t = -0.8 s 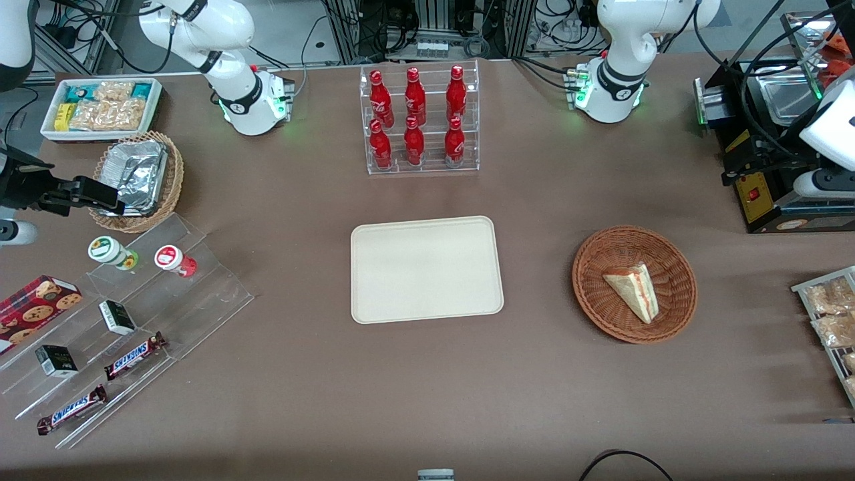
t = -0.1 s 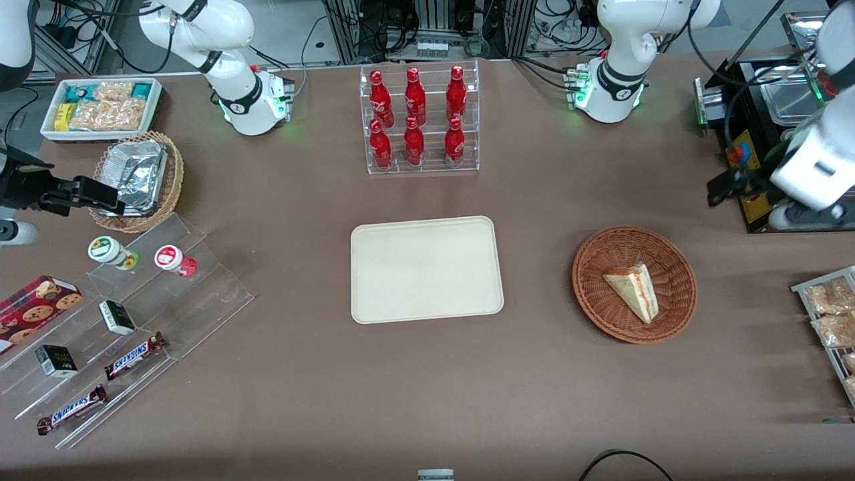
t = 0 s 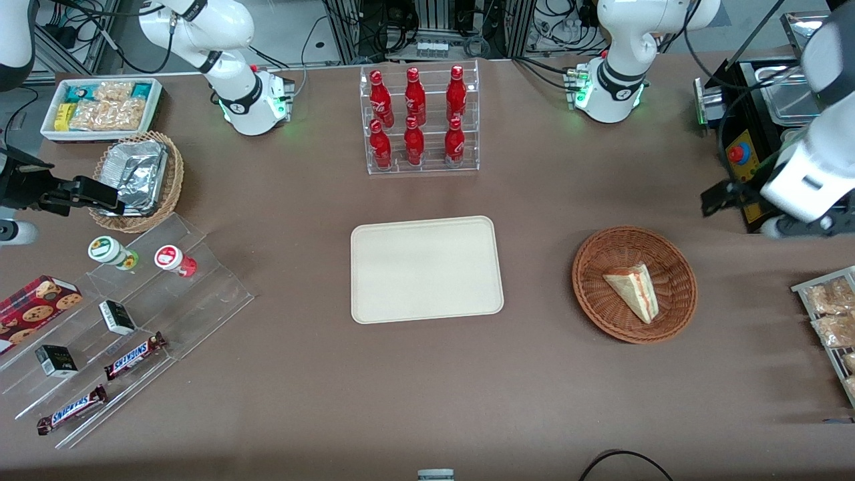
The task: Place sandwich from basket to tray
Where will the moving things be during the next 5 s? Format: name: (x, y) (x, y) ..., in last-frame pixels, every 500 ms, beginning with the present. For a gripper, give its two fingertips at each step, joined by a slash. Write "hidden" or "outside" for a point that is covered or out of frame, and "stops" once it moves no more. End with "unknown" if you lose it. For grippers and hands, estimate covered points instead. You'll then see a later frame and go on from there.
triangular sandwich: (635, 290) (635, 290) (635, 290) (635, 290) (635, 290) (635, 292) (632, 292) (582, 284) (511, 276) (454, 269) (431, 265)
gripper: (705, 213)/(757, 209) (661, 258)/(699, 243) (635, 275)/(667, 258) (625, 282)/(655, 266) (621, 284)/(651, 269) (629, 284)/(640, 278) (630, 281)/(637, 278) (579, 267)/(586, 265) (493, 252)/(500, 252) (452, 248)/(459, 248) (429, 251)/(435, 251)

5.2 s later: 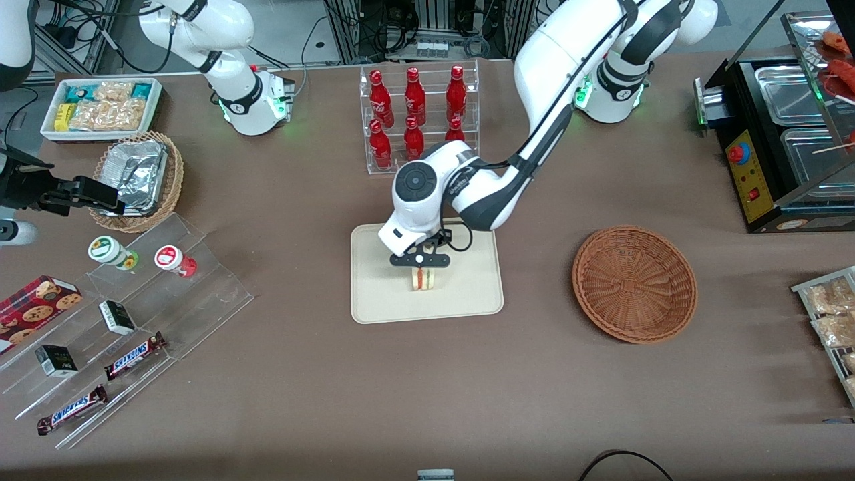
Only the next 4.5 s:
gripper: (421, 248)/(427, 248) (418, 247)/(424, 247) (412, 245)/(428, 245) (400, 244)/(436, 243) (443, 249)/(485, 240) (513, 252)/(558, 241) (594, 250)/(644, 240) (650, 235)/(703, 229) (697, 207)/(751, 205) (712, 196)/(768, 196)

